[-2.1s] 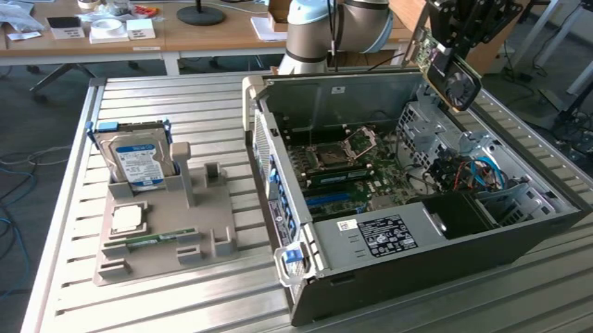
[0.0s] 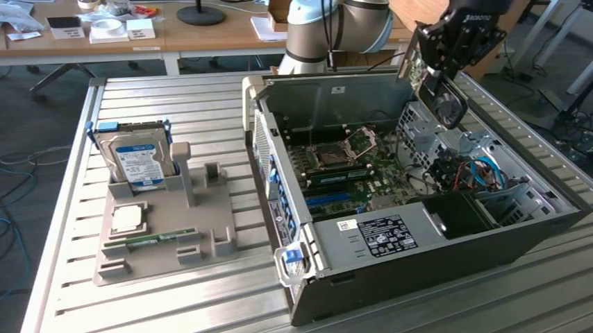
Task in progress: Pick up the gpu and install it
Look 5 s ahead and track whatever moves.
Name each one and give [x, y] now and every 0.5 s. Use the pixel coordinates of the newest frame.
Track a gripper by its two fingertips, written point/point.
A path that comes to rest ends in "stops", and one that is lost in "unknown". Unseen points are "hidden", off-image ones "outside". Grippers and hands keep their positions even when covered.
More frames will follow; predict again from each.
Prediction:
green graphics card with black fan: [435, 87] [433, 90] [431, 94] [431, 96] [430, 98] stops
gripper: [441, 85]/[432, 86] [439, 90]/[430, 91] [438, 92]/[429, 93] [439, 94]/[430, 95] stops

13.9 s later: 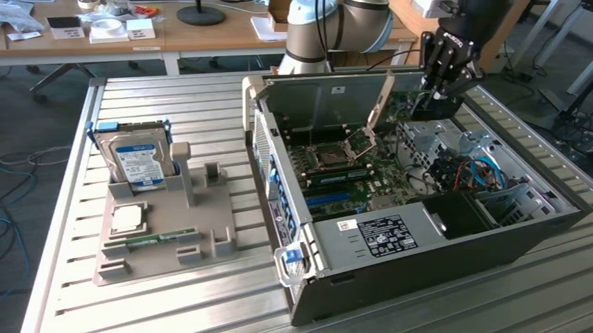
green graphics card with black fan: [415, 104] [411, 106] [407, 107] [402, 109] [397, 111] [393, 113] [390, 116] [386, 119] [385, 120] stops
gripper: [424, 98]/[430, 105] [420, 100]/[425, 106] [414, 101]/[419, 108] [408, 102]/[413, 109] [404, 104]/[409, 111] [402, 107]/[407, 113] [399, 109]/[403, 116] [395, 112]/[400, 119] [393, 114]/[398, 121] stops

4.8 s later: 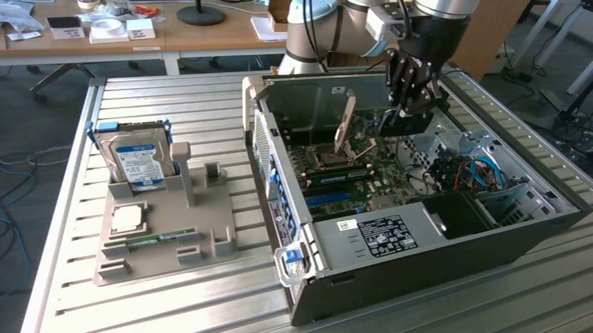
green graphics card with black fan: [383, 122] [381, 125] [380, 128] [378, 130] [376, 133] [375, 135] [374, 136] [374, 138] [373, 140] stops
gripper: [392, 115]/[397, 122] [390, 120]/[394, 127] [386, 125]/[390, 132] [386, 125]/[390, 132] [384, 127]/[389, 134] [382, 129]/[387, 136] [383, 131]/[387, 138] [382, 133]/[387, 140] [382, 134]/[386, 141] stops

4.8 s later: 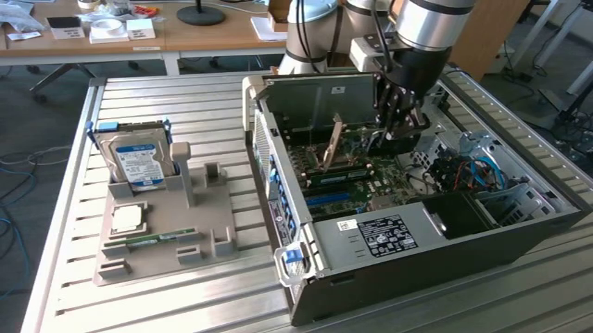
green graphics card with black fan: [371, 142] [370, 144] [369, 145] [368, 146] [367, 147] [366, 150] [363, 153] [361, 155] [360, 157] stops
gripper: [380, 137]/[384, 144] [379, 138]/[383, 145] [378, 138]/[382, 146] [377, 140]/[381, 148] [376, 142]/[380, 150] [375, 144]/[379, 151] [371, 146]/[376, 154] [370, 148]/[374, 156] [369, 150]/[373, 158] stops

